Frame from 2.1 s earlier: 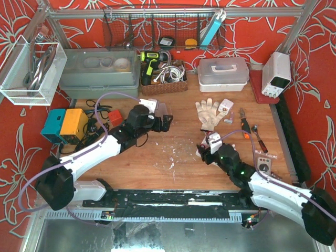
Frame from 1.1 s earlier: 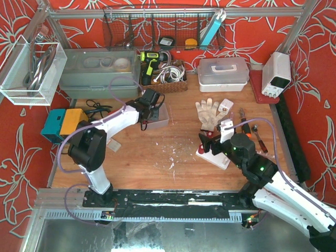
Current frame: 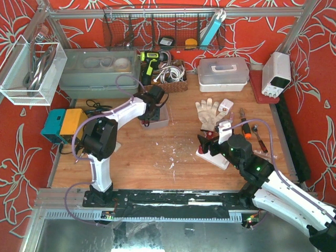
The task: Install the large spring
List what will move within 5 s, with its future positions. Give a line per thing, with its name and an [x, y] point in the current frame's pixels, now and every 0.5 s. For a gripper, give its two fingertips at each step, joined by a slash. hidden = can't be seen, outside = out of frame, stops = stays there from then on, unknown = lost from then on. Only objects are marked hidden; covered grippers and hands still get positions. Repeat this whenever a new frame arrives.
large red spring: [146, 121] [146, 121] [146, 121] hidden hidden hidden hidden hidden [181, 144] [187, 145] [187, 145]
robot's left gripper: [145, 116]/[154, 117] [144, 117]/[152, 117] [144, 121]/[152, 121] [147, 121]/[155, 120] [145, 125]/[154, 124] [147, 124]/[153, 124] [148, 109]/[154, 108] [171, 127]/[175, 131] [183, 142]/[186, 148] [188, 142]/[190, 149] [188, 144]/[190, 150]
robot's right gripper: [199, 136]/[217, 128] [200, 136]/[219, 129] [201, 135]/[220, 129] [201, 135]/[220, 128] [200, 135]/[219, 128] [199, 136]/[218, 129] [199, 130]/[219, 125] [204, 129]/[221, 124] [191, 138]/[200, 135] [183, 147]/[191, 144] [183, 147]/[187, 145]

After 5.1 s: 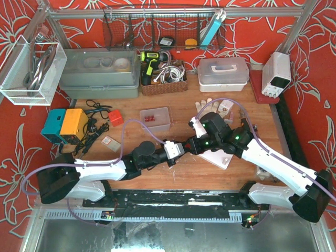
large red spring: [187, 145] hidden hidden hidden [233, 146] stops
robot's left gripper: [188, 143]/[190, 150] [175, 129]/[188, 149] [169, 135]/[182, 153] [168, 136]/[181, 154] [168, 136]/[181, 154] [167, 135]/[180, 153] [150, 118]/[169, 125] [153, 110]/[159, 113] [156, 115]/[159, 119] [150, 115]/[153, 122] [150, 117]/[153, 124]
robot's right gripper: [183, 147]/[188, 145] [202, 138]/[208, 137] [231, 137]/[238, 137] [233, 142]/[239, 144] [232, 142]/[238, 143] [228, 143]/[237, 145] [225, 123]/[243, 127] [215, 126]/[231, 128] [209, 127]/[226, 127] stops

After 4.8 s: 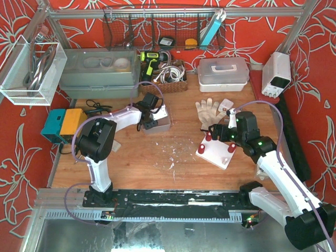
robot's left gripper: [150, 117]/[153, 123] [151, 117]/[154, 125] [148, 118]/[152, 126] [150, 122]/[152, 126] [162, 108]/[165, 113] [184, 129]/[186, 135] [189, 134]/[191, 140] [189, 137]/[191, 143] [188, 133]/[193, 146] [176, 129]/[188, 147] [173, 129]/[186, 147]
robot's right gripper: [209, 128]/[227, 128] [209, 128]/[227, 128] [209, 128]/[227, 128] [209, 128]/[227, 128] [207, 128]/[225, 128] [201, 129]/[211, 129] [188, 138]/[197, 136] [185, 139]/[190, 138] [188, 139]/[193, 138] [219, 144]/[225, 144] [227, 156]/[234, 157]

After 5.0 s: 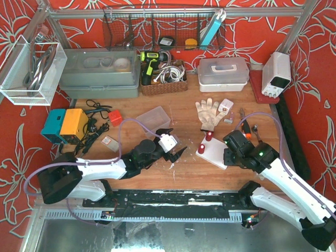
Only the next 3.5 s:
robot's left gripper: [173, 129]/[186, 147] [173, 129]/[186, 146] [171, 128]/[185, 145] [150, 115]/[169, 125] [120, 120]/[139, 124] [116, 121]/[135, 125] stops
robot's right gripper: [227, 156]/[234, 157] [225, 157]/[231, 158] [221, 155]/[231, 156] [228, 123]/[251, 128] [247, 116]/[269, 121] [235, 122]/[256, 123] [233, 121]/[252, 122] [233, 121]/[253, 122]

